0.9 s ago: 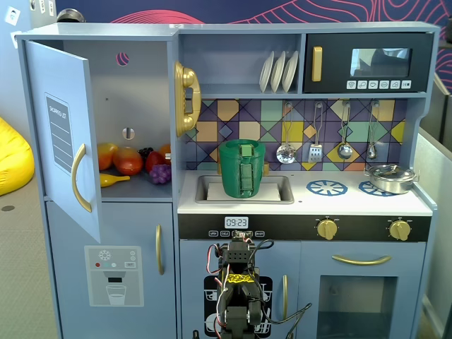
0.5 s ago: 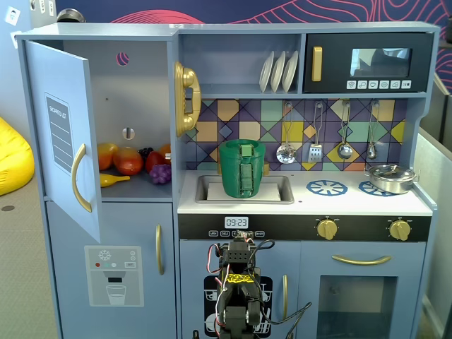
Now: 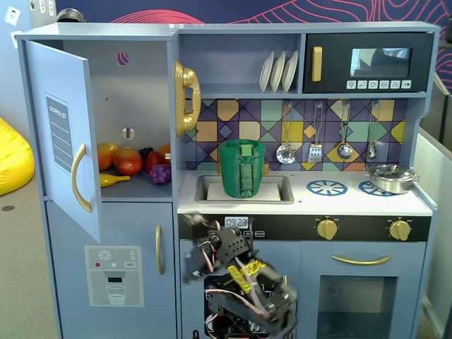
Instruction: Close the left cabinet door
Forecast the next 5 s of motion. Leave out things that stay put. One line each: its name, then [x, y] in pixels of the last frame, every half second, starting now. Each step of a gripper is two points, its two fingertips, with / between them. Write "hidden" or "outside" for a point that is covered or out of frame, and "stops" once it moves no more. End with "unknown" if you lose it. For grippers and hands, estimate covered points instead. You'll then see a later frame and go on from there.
blue cabinet door with shopping list: [62, 134] [62, 134] [62, 134] [62, 134] [69, 133] [92, 127] [102, 120] stops
black robot gripper: [186, 259]/[187, 252] [100, 271]/[102, 261] [56, 265]/[59, 253] [25, 252]/[28, 241] [39, 239]/[43, 229] [86, 200]/[93, 191] [120, 182]/[129, 177] [170, 193]/[174, 186] [215, 221]/[216, 213] [239, 253]/[239, 246] [240, 256]/[240, 249]

